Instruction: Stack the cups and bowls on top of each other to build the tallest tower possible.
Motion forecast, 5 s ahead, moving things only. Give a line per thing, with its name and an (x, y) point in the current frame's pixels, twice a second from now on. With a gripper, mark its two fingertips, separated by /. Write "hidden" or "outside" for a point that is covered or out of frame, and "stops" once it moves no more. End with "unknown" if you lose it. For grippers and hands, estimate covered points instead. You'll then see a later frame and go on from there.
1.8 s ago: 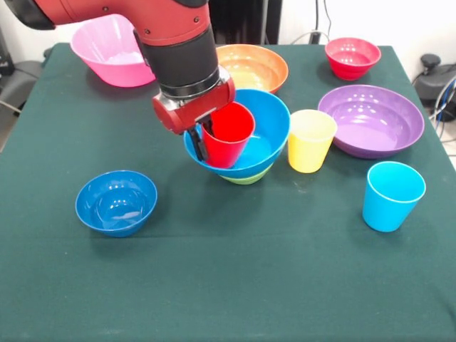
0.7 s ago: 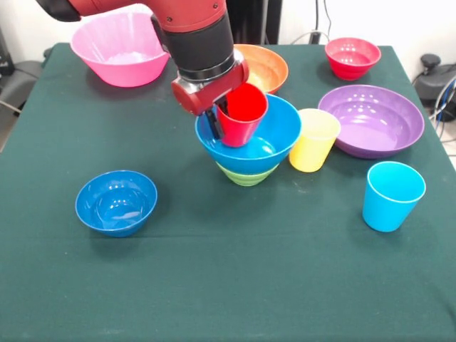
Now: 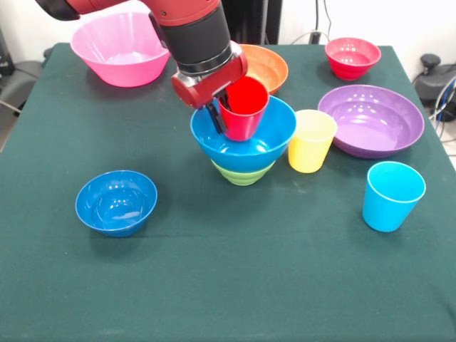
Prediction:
red cup: (243, 108) (248, 110) (249, 110) (250, 113) (251, 117) (256, 118) (258, 118) (256, 126) (252, 130) stops
gripper: (231, 126)/(231, 126) (233, 129)/(233, 129) (237, 129)/(237, 129) (237, 130)/(237, 130) (238, 136)/(238, 136) (242, 136)/(242, 136) (245, 136)/(245, 136) (249, 136)/(249, 136) (268, 129)/(248, 144) (264, 129)/(245, 143) (252, 123)/(232, 136)

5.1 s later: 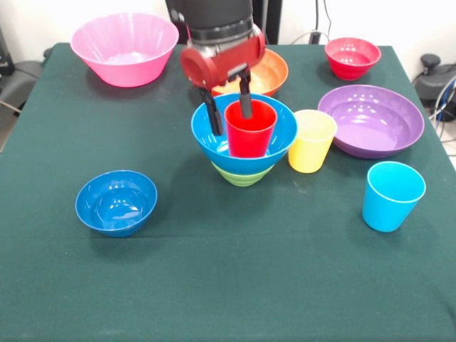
gripper: (250, 118)/(229, 131) (232, 72)/(207, 83) (202, 65)/(173, 75) (185, 90)/(153, 102) (156, 101)/(122, 114) (132, 114)/(97, 128) (146, 138)/(112, 154) (170, 159)/(138, 177) (178, 180)/(147, 198) (161, 194)/(131, 210) (156, 196)/(126, 212)

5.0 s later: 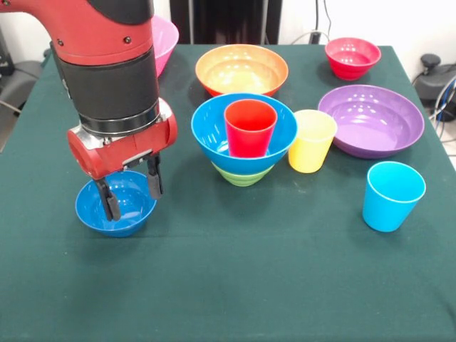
gripper: (156, 196)/(126, 212) (165, 198)/(136, 215) (171, 194)/(144, 211) (170, 194)/(143, 210) (161, 192)/(134, 208) (154, 191)/(127, 206) (147, 188)/(121, 202) (149, 185)/(124, 200) (157, 177)/(132, 192) stops

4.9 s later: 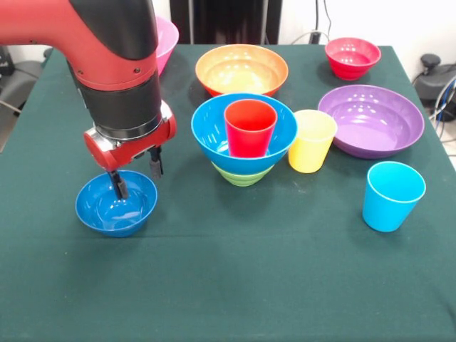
small blue bowl: (116, 203) (116, 203) (116, 203) (117, 203) (123, 201) (126, 200) (114, 207) (114, 207) (131, 198) (139, 193) (140, 193)
gripper: (158, 177)/(133, 192) (160, 177)/(135, 192) (160, 180)/(136, 195) (156, 182)/(132, 197) (160, 183)/(137, 198) (166, 184)/(144, 199) (167, 181)/(145, 196) (166, 180)/(143, 194) (173, 182)/(152, 197) (177, 183)/(157, 198) (177, 183)/(156, 198)

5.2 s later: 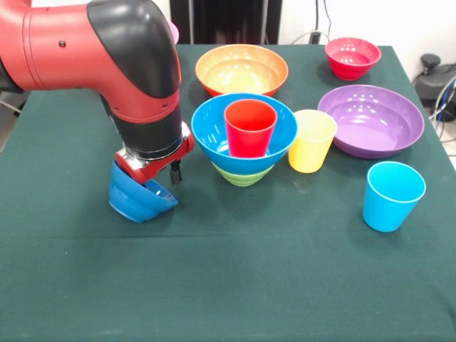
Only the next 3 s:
small blue bowl: (140, 193) (140, 193) (140, 193) (133, 197) (113, 207) stops
gripper: (177, 183)/(156, 198) (177, 183)/(156, 198) (173, 183)/(152, 198) (165, 181)/(142, 195) stops

